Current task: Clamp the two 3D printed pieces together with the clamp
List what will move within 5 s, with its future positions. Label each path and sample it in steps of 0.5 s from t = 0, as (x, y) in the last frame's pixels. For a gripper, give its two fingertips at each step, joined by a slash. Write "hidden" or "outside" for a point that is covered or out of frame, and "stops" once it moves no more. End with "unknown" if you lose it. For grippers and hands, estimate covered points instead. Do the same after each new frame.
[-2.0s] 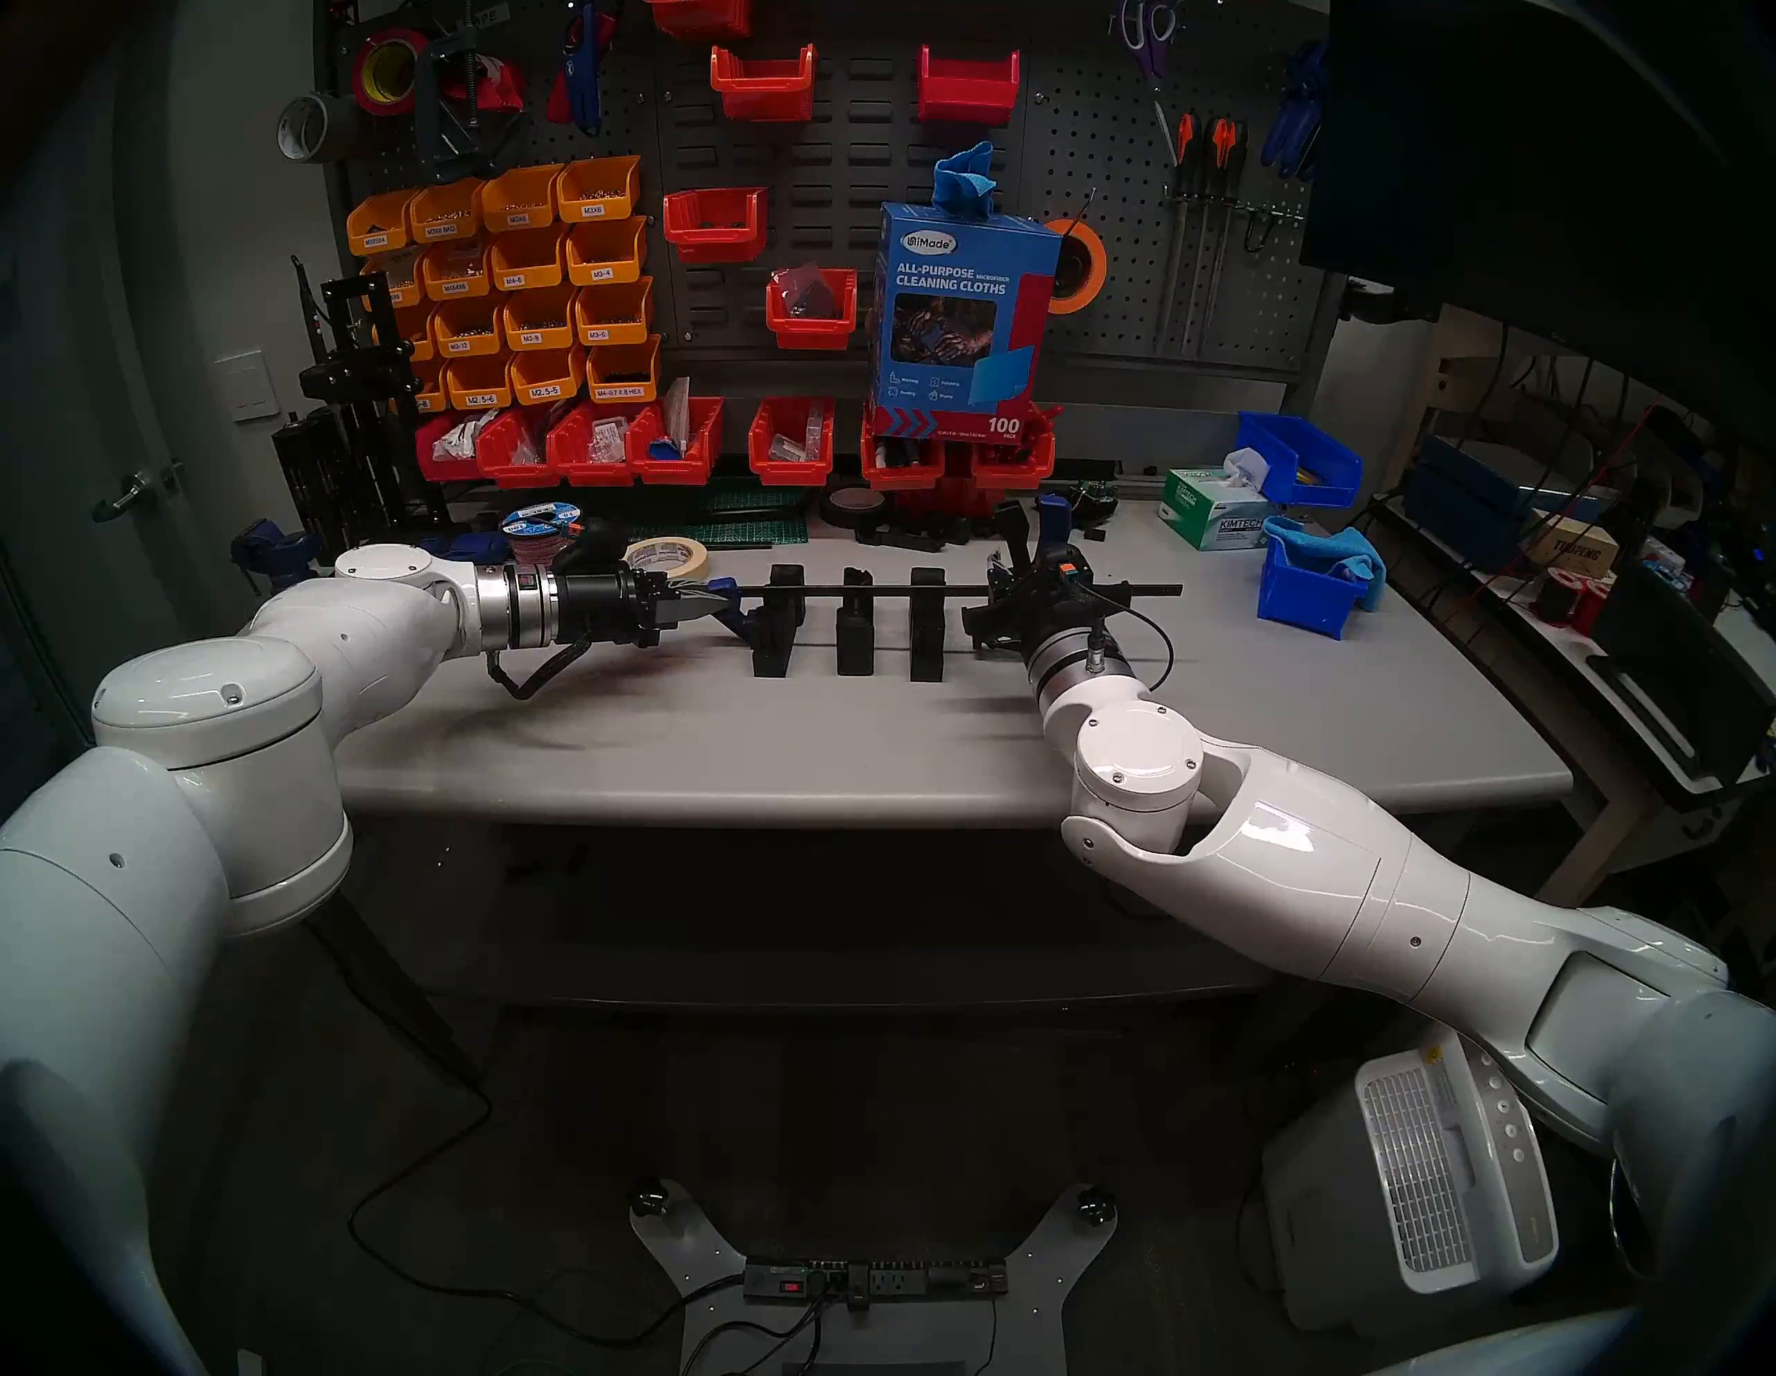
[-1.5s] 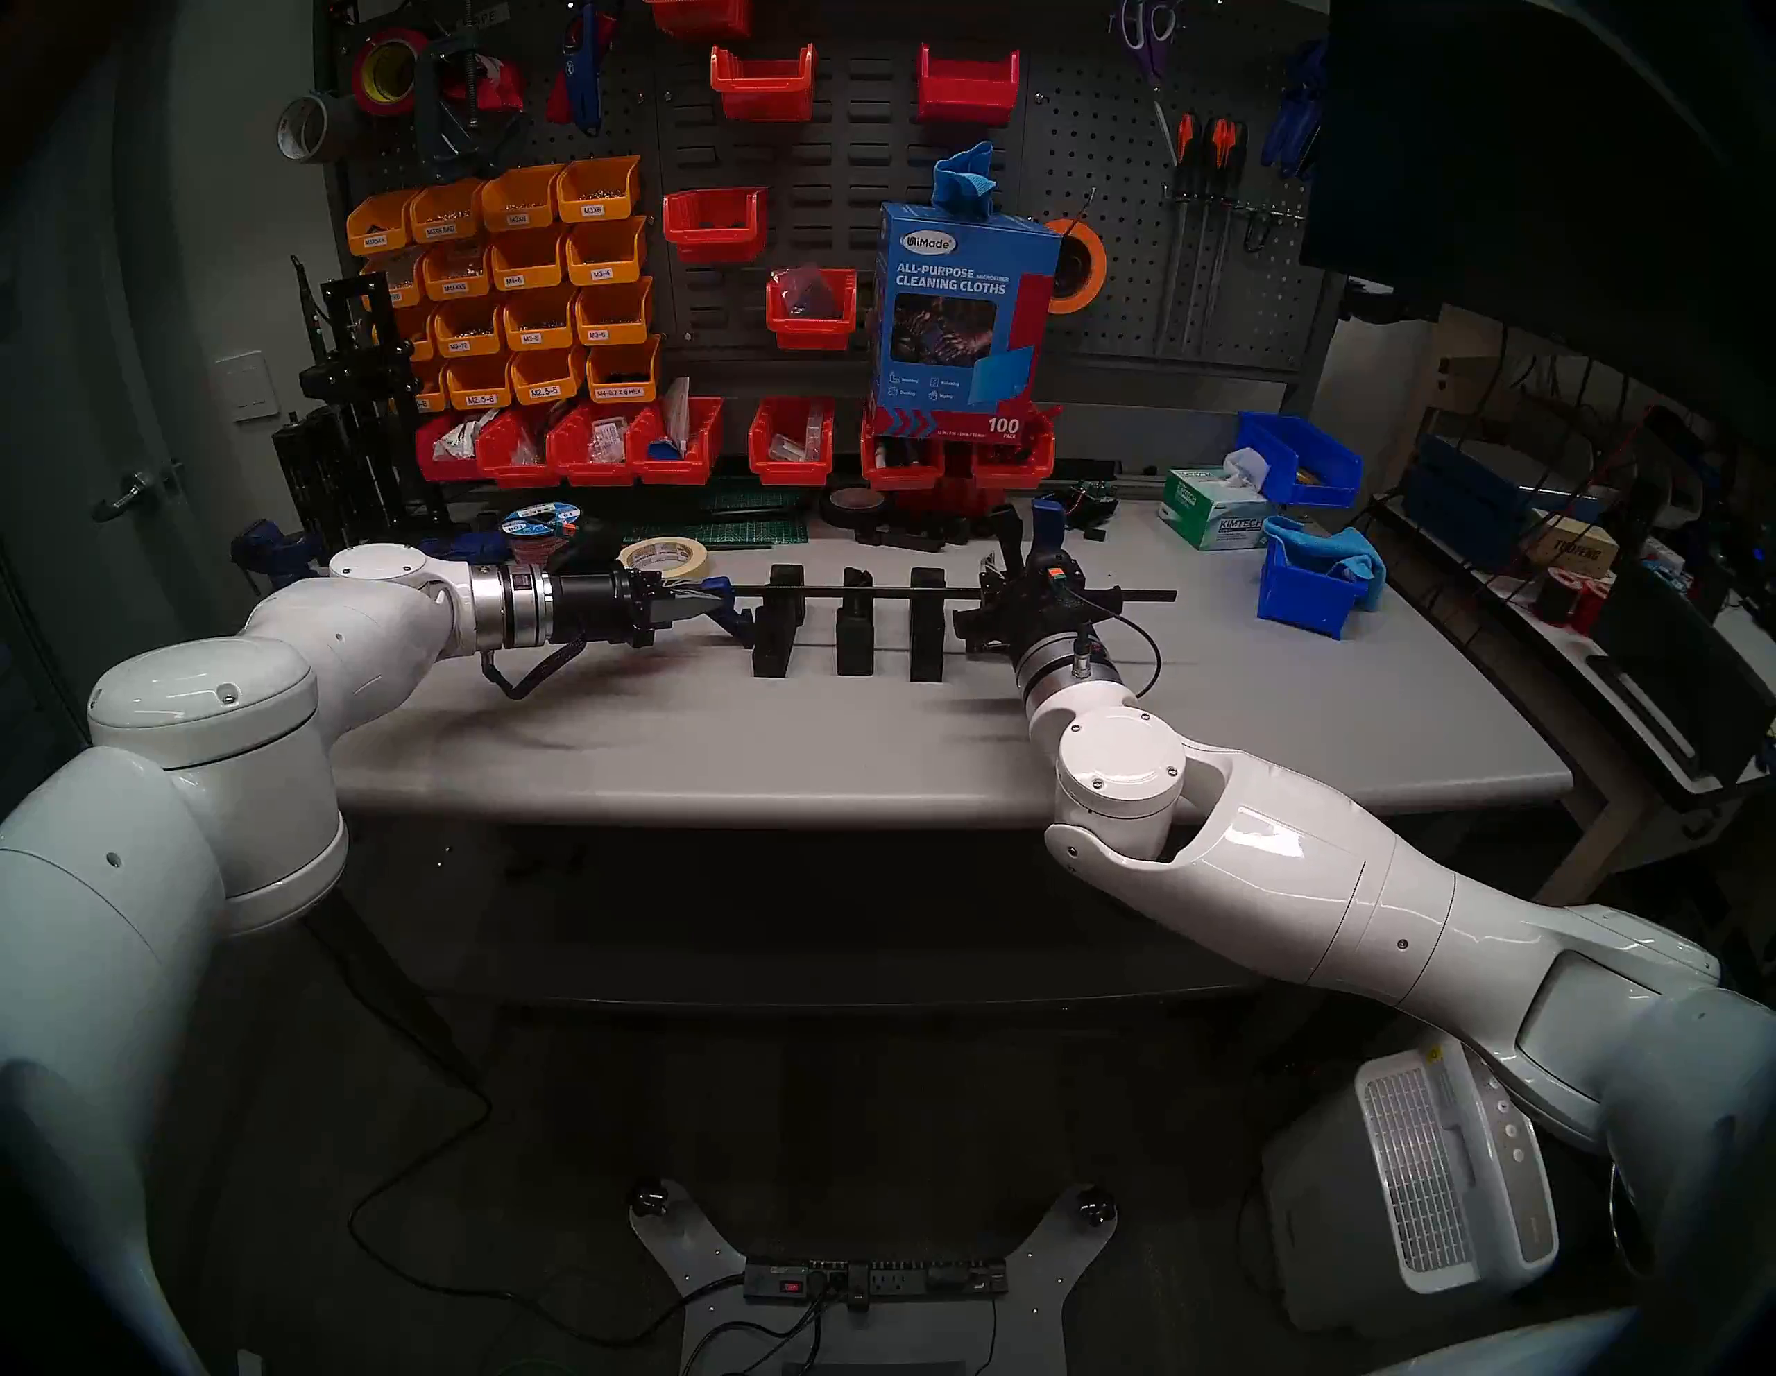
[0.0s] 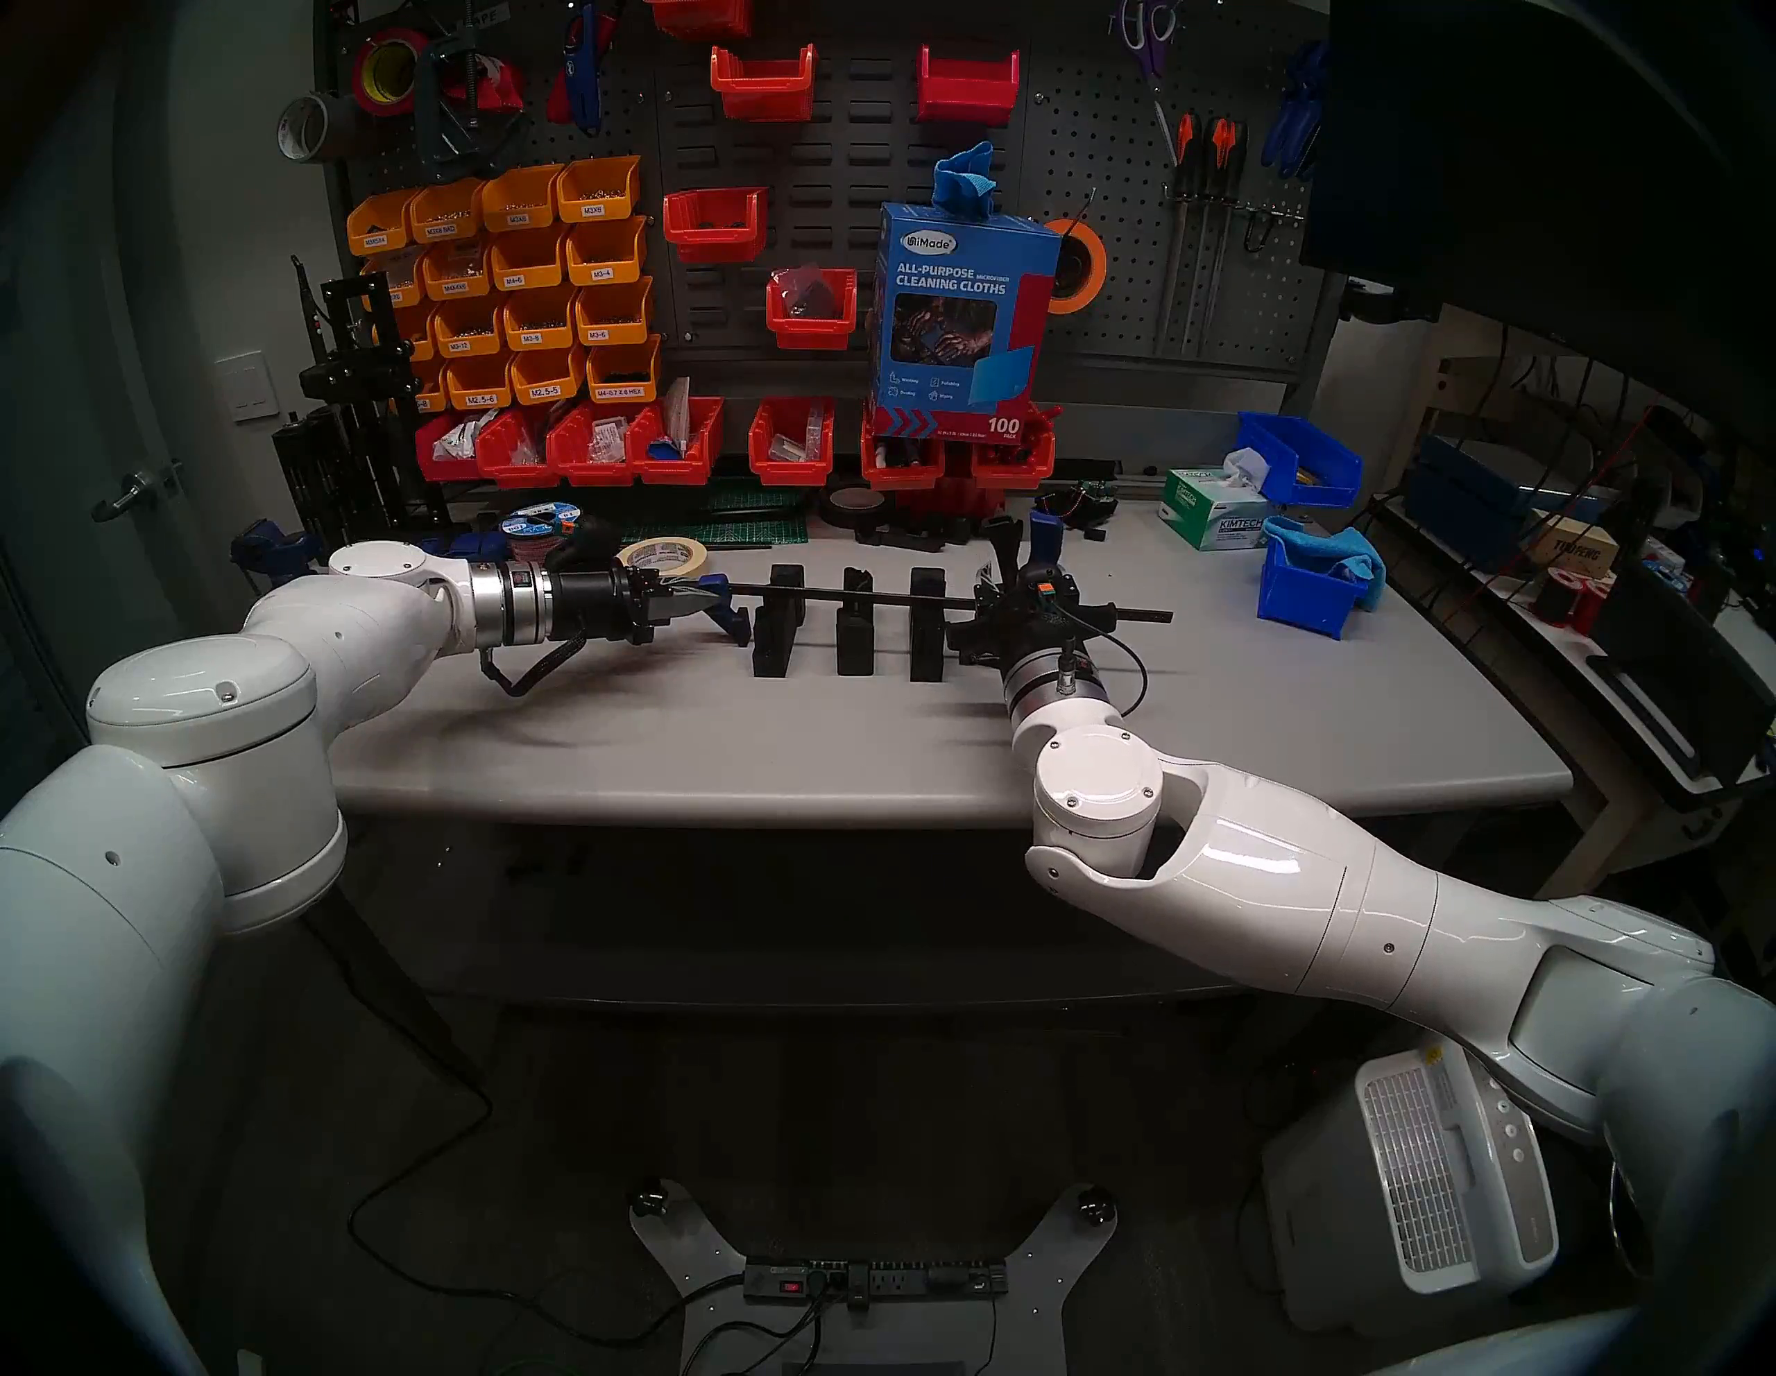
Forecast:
black 3D printed piece: (927, 624) (927, 624) (927, 624) (927, 624) (927, 624) (907, 624) (886, 624) (874, 622) stops
robot's left gripper: (678, 590)/(680, 592) (679, 589)/(681, 592) (679, 589)/(681, 591) (680, 588)/(682, 591) (679, 588)/(681, 590) (679, 588)/(681, 590) (679, 588)/(682, 591) (680, 589)/(682, 591) (680, 588)/(682, 590) (709, 584)/(711, 587) (713, 581)/(715, 584)
robot's right gripper: (1035, 585)/(996, 589) (1037, 588)/(996, 592) (1038, 588)/(991, 593) (1035, 585)/(988, 591) (1026, 584)/(979, 589) (995, 586)/(951, 592) (964, 587)/(920, 594) (947, 585)/(904, 593) (940, 584)/(897, 592) stops

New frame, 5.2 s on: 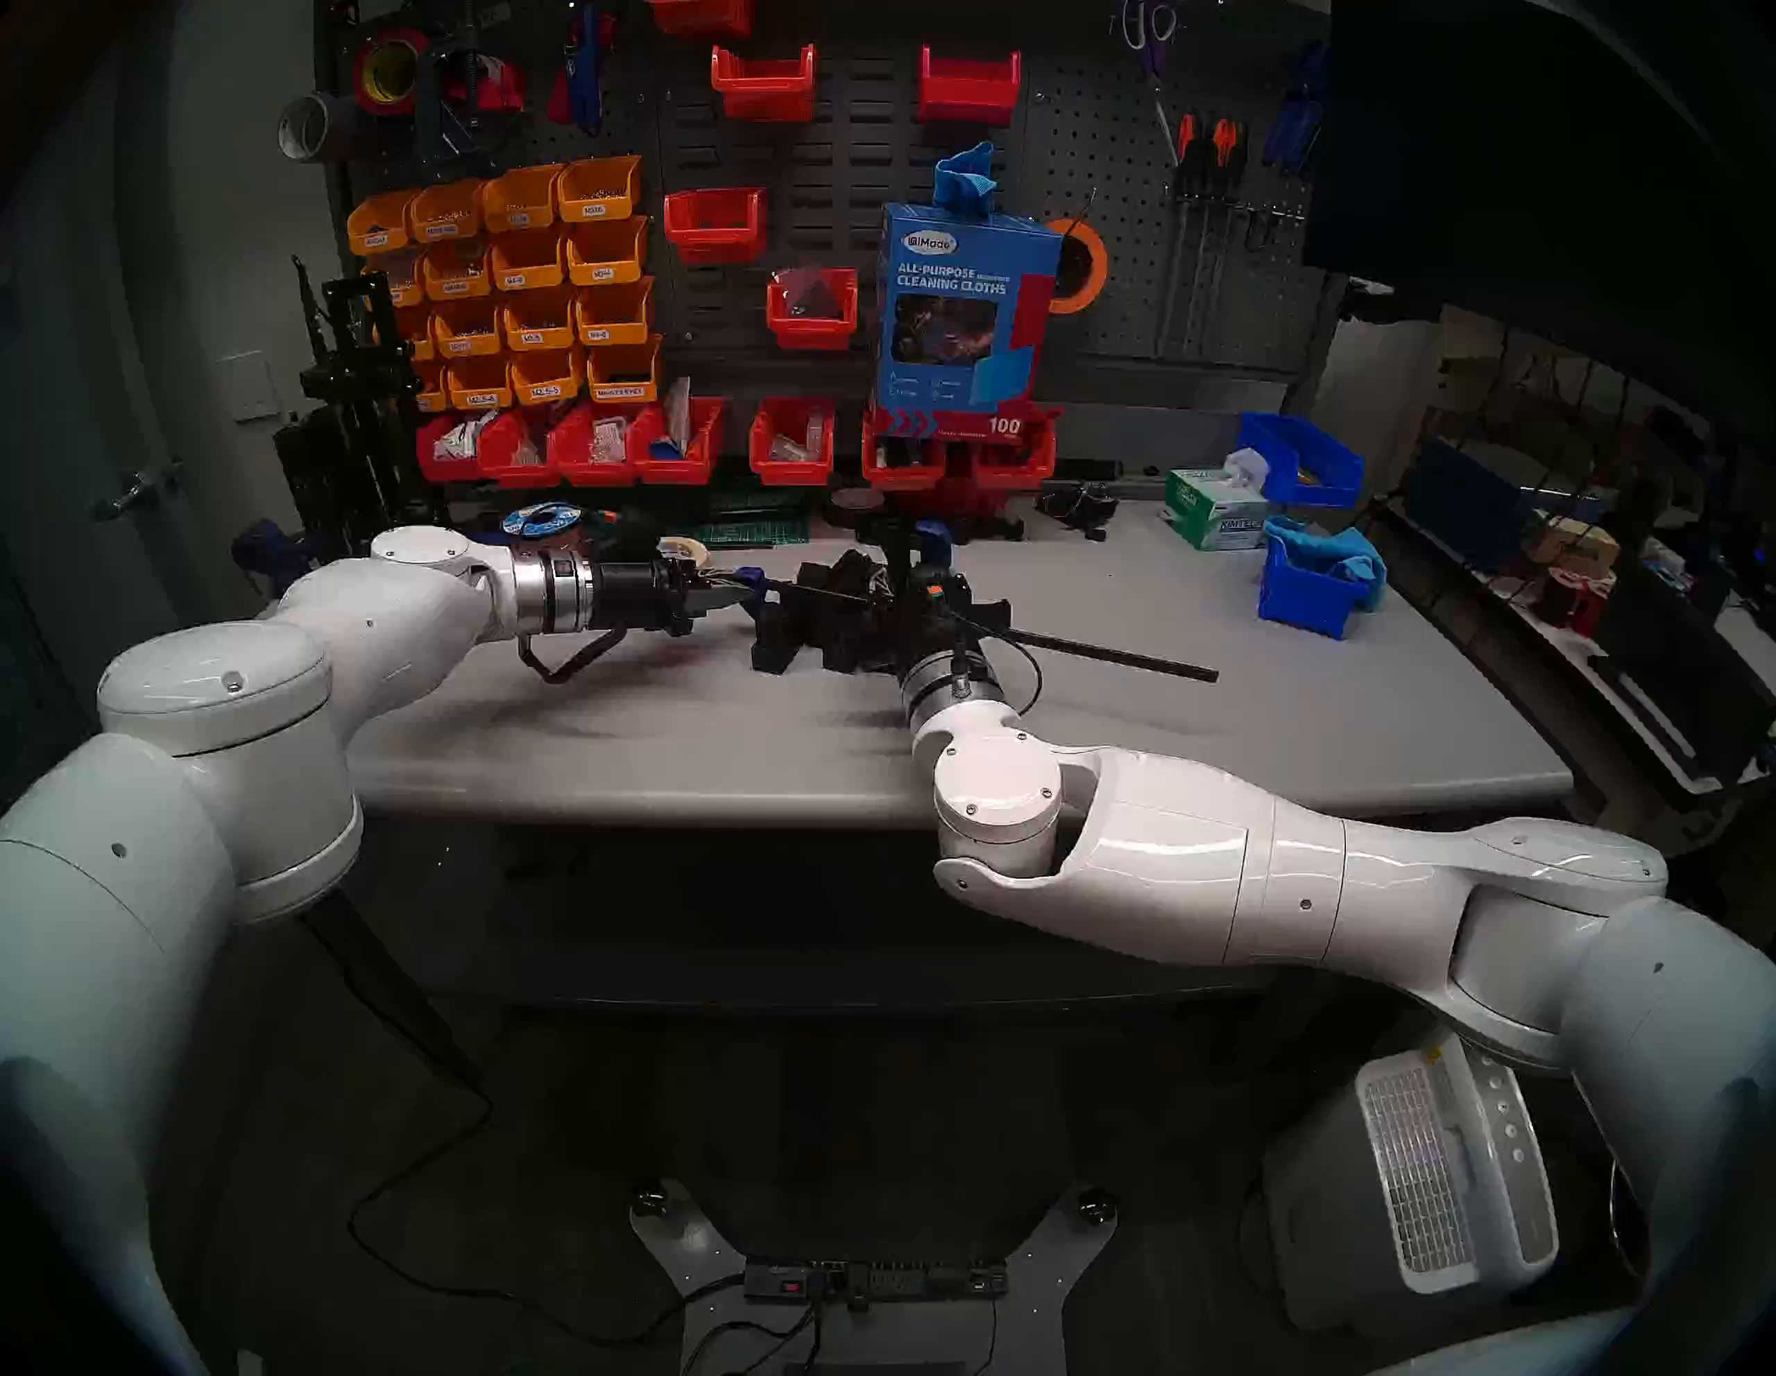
blue and black bar clamp: (955, 613) (955, 614) (955, 616) (952, 631) (950, 640) (945, 648) (970, 594) (1034, 553) (1042, 653) (1054, 726) (1066, 757)
black 3D printed piece: (791, 619) (791, 617) (791, 616) (798, 614) (801, 613) (802, 611) (815, 621) (863, 653) (890, 676) (919, 659) (935, 646)
black 3D printed piece: (833, 602) (833, 602) (833, 602) (839, 602) (843, 602) (844, 602) (857, 609) (905, 637) (942, 666) (973, 670) (988, 669)
black 3D printed piece: (866, 619) (866, 619) (866, 619) (872, 621) (876, 621) (877, 621) (892, 621) (945, 644) (984, 682) (1013, 694) (1027, 696)
robot's left gripper: (714, 581)/(716, 583) (715, 580)/(718, 582) (716, 580)/(718, 582) (719, 580)/(721, 582) (722, 580)/(723, 582) (728, 579)/(729, 580) (733, 579)/(734, 581) (788, 615)/(789, 617) (805, 628)/(805, 629) (831, 616)/(832, 617) (838, 621)/(839, 622)
robot's right gripper: (929, 586)/(890, 593) (928, 587)/(892, 593) (928, 587)/(892, 593) (922, 588)/(881, 596) (922, 588)/(854, 602) (916, 601)/(833, 619) (920, 563)/(834, 579) (917, 426)/(818, 441) (915, 415)/(813, 433) (942, 435)/(841, 447) (956, 435)/(855, 446)

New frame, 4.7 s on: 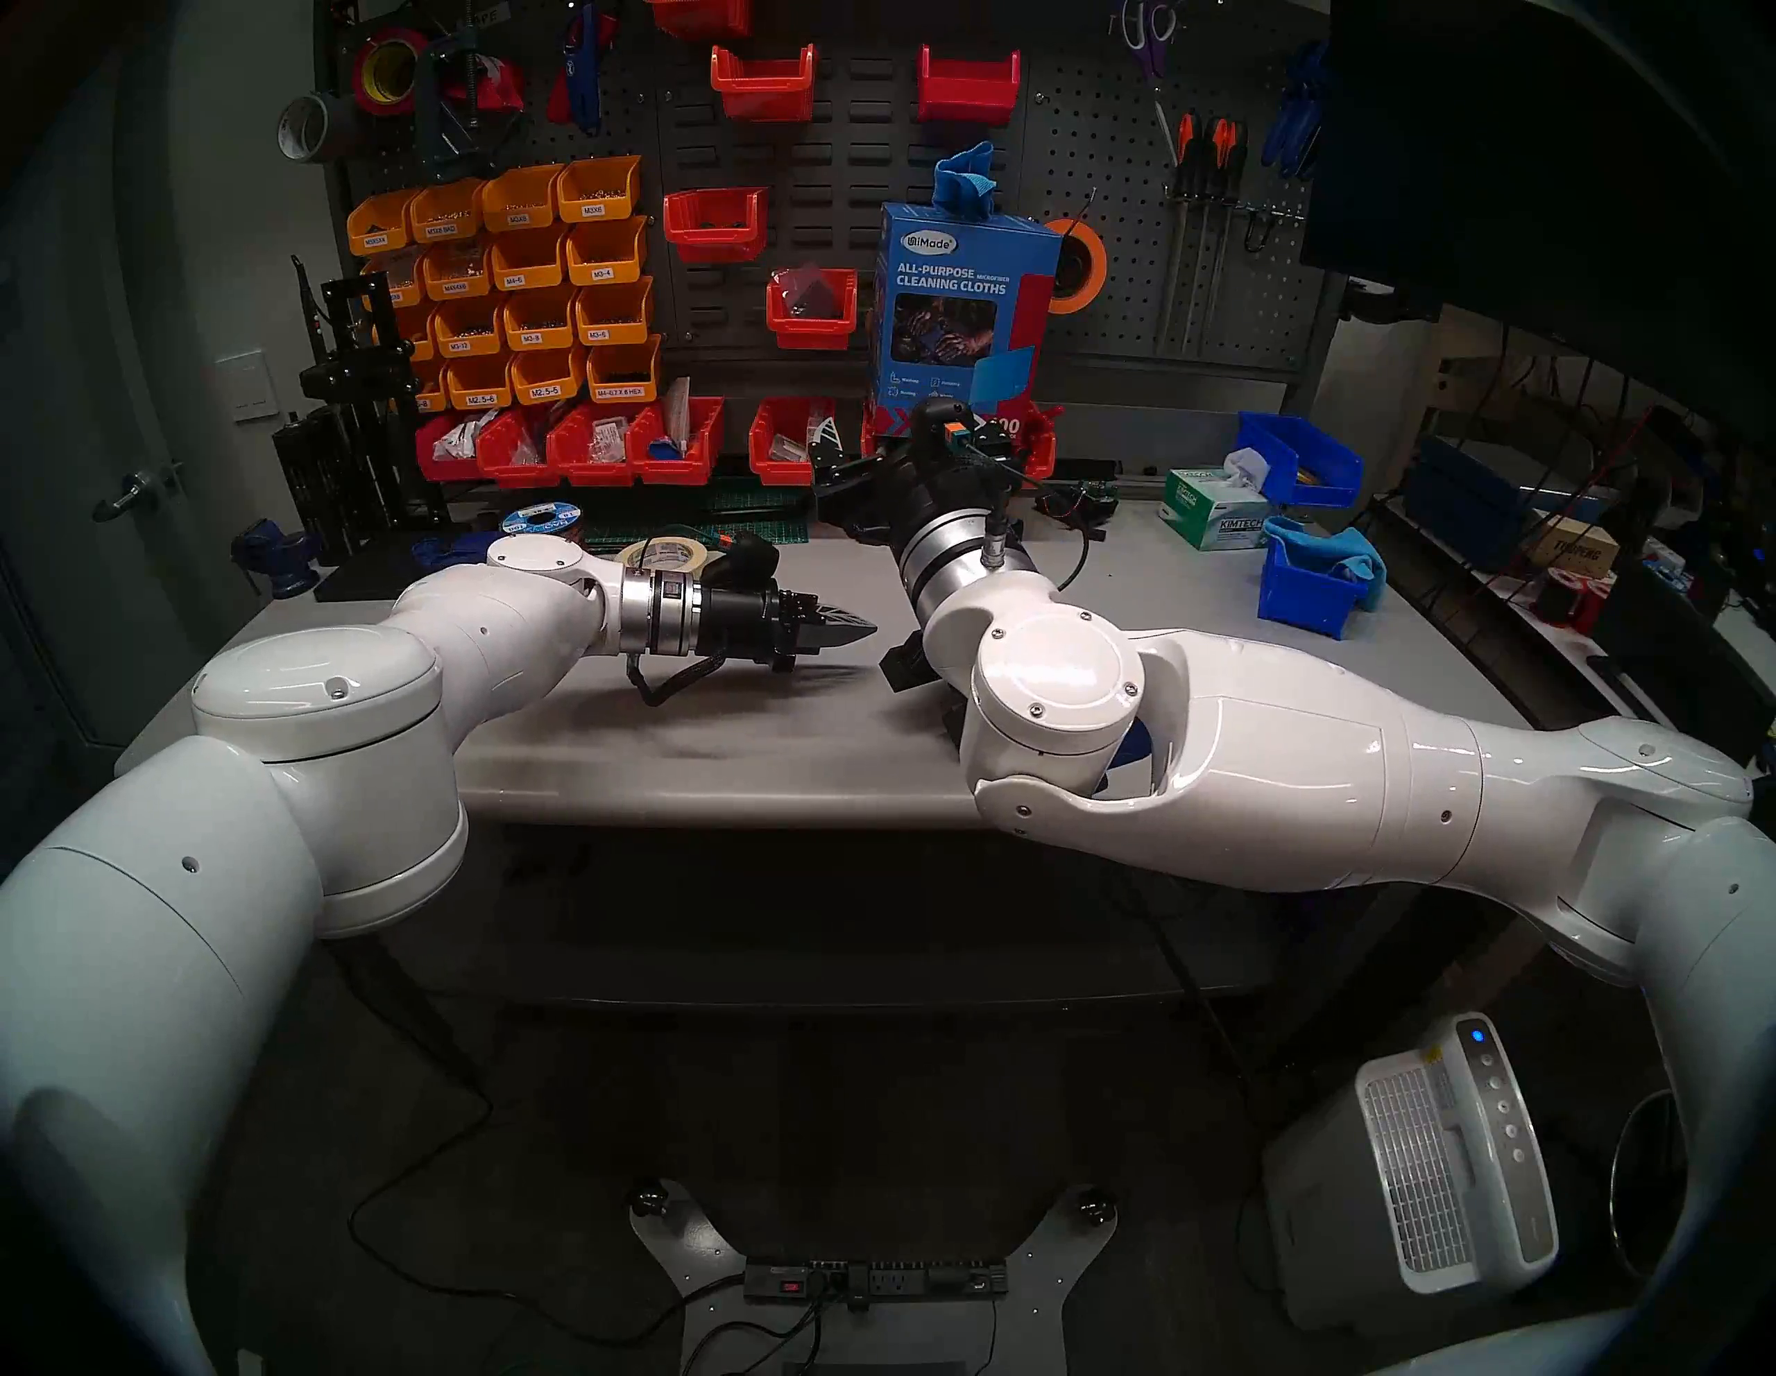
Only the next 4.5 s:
robot's left gripper: (833, 619)/(834, 620) (840, 621)/(841, 623) (827, 610)/(827, 612) (735, 545)/(736, 546) (696, 517)/(696, 519) stops
robot's right gripper: (948, 436)/(847, 447) (962, 434)/(861, 445) (1045, 401)/(941, 409) (1215, 371)/(1107, 370) (1351, 388)/(1241, 376) (1393, 407)/(1282, 396) (1405, 411)/(1296, 401) stops

